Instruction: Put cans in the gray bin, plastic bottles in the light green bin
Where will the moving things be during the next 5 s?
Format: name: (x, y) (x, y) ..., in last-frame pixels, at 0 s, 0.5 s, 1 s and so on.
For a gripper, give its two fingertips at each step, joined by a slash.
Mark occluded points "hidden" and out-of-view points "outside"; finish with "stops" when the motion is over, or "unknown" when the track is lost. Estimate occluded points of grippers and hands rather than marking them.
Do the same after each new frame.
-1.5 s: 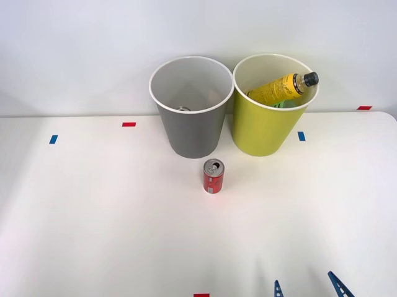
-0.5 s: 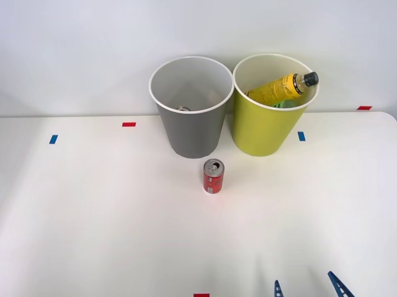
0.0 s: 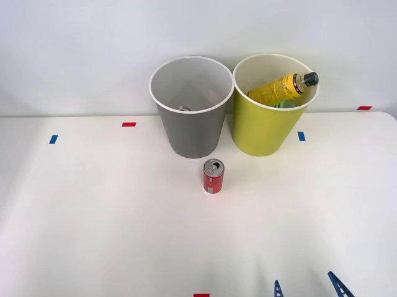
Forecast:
robot's right gripper: (279, 284)/(329, 276) (279, 284)/(329, 276) (279, 284)/(329, 276) (276, 280)/(325, 272) (250, 248)/(294, 236) (227, 215)/(267, 204) (214, 187)/(251, 177) (205, 175)/(240, 163) (195, 174)/(229, 161) (193, 170)/(222, 159) (209, 164)/(213, 163)

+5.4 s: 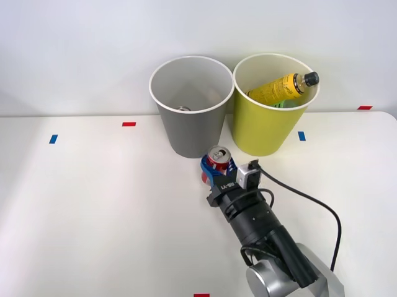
red soda can: (216, 166) (223, 152) (212, 106) (198, 66) (183, 50) (179, 49) hidden hidden hidden hidden hidden
robot's right gripper: (210, 154)/(213, 153) (214, 140)/(217, 139) (207, 95)/(210, 94) (190, 51)/(193, 50) (175, 35)/(178, 35) (168, 36)/(182, 34) (162, 40)/(201, 32) (179, 44)/(220, 34) (228, 105)/(270, 93) (265, 157)/(307, 146) (277, 184)/(319, 182)

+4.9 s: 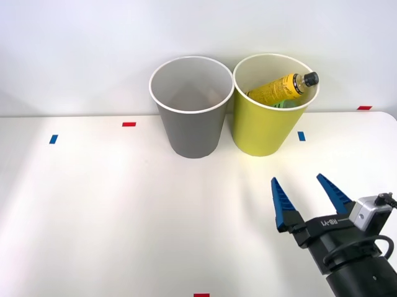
robot's right gripper: (277, 182)/(318, 179) (279, 195)/(322, 195) (268, 199)/(310, 198) (272, 242)/(322, 235) (279, 285)/(330, 277) (271, 290)/(322, 280) stops

